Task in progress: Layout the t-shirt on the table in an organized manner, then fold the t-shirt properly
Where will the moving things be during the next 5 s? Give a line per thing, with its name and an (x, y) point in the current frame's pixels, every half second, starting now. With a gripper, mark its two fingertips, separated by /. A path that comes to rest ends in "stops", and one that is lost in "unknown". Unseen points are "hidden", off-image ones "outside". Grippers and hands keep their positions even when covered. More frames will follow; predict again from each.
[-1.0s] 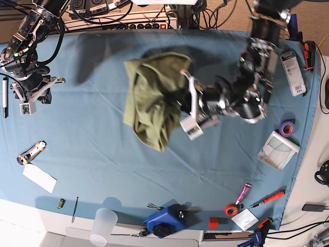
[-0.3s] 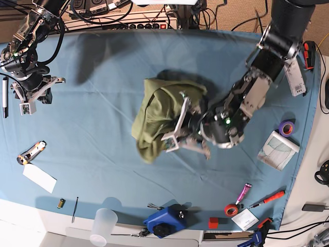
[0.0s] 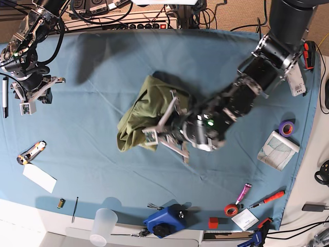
olive green t-shirt: (153, 114) (146, 128) (146, 139) (152, 145) (155, 148) (157, 150) (158, 151) (160, 151) (162, 148) stops
robot's left gripper: (159, 131)/(158, 126) (153, 148)/(152, 144) (154, 166)/(147, 152) (170, 187)/(159, 175) (139, 148)/(139, 148) (146, 145)/(146, 145) (158, 165)/(158, 165) (165, 154)/(165, 154) (163, 179)/(163, 179) (199, 165)/(198, 165) (242, 138)/(241, 138)
robot's right gripper: (52, 97)/(52, 97) (52, 97)/(52, 97) (58, 97)/(58, 97) (58, 97)/(58, 97) (58, 97)/(58, 97) (59, 97)/(58, 97) (58, 97)/(58, 97) (59, 97)/(58, 97) (61, 102)/(61, 102) (61, 102)/(60, 102) (66, 105)/(66, 105)

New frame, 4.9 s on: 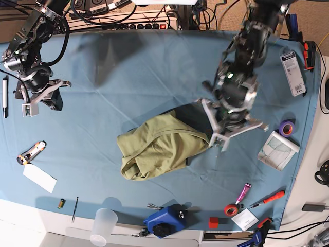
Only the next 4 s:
robot's left gripper: (224, 137)/(224, 137) (278, 119)/(278, 119) (278, 91)/(278, 91) (265, 52)/(265, 52) (256, 15)/(256, 15) outside outside outside outside
robot's right gripper: (63, 104)/(63, 104) (75, 106)/(75, 106) (72, 89)/(71, 89) (61, 47)/(61, 48) (65, 15)/(64, 15) outside outside outside (119, 6)/(119, 6)

